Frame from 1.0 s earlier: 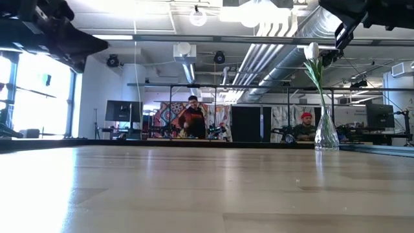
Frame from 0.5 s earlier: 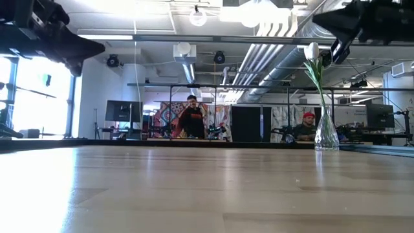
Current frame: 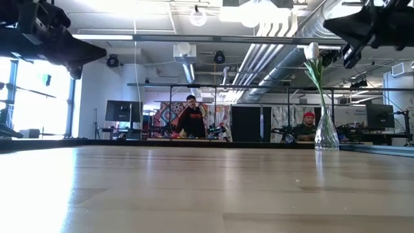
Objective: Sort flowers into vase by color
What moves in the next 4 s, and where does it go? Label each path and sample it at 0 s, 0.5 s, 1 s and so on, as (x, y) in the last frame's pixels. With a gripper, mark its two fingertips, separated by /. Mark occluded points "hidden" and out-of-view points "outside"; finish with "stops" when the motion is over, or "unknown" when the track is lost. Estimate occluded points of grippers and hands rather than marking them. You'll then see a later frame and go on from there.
robot's right gripper: (324, 22)/(324, 22) (325, 36)/(325, 36) (324, 46)/(324, 46) (324, 60)/(324, 60) stops

